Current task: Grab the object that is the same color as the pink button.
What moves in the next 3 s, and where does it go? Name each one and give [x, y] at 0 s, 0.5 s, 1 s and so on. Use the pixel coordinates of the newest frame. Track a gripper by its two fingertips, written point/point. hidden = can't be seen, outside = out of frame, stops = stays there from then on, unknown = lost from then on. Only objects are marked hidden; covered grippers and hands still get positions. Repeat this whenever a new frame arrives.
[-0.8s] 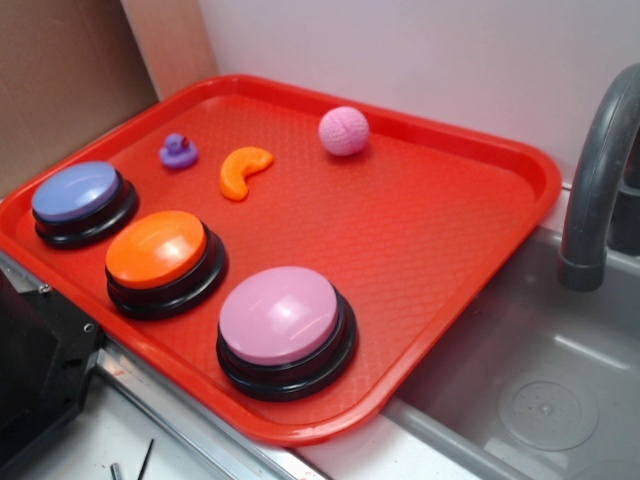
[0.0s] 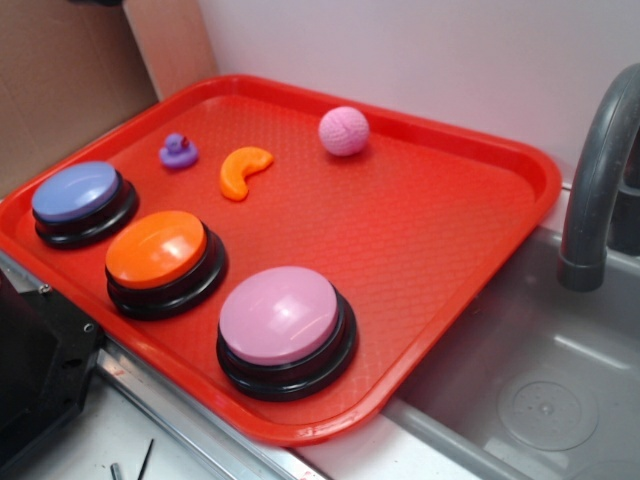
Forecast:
pink textured ball: [344, 131] [344, 131] [344, 131] [346, 133] [333, 130] [298, 81] [202, 37]
black robot gripper: outside [228, 52]/[298, 69] [283, 86]/[351, 110] [316, 113]/[378, 141] [310, 118]/[362, 145] [275, 70]/[327, 91] [174, 29]/[235, 41]

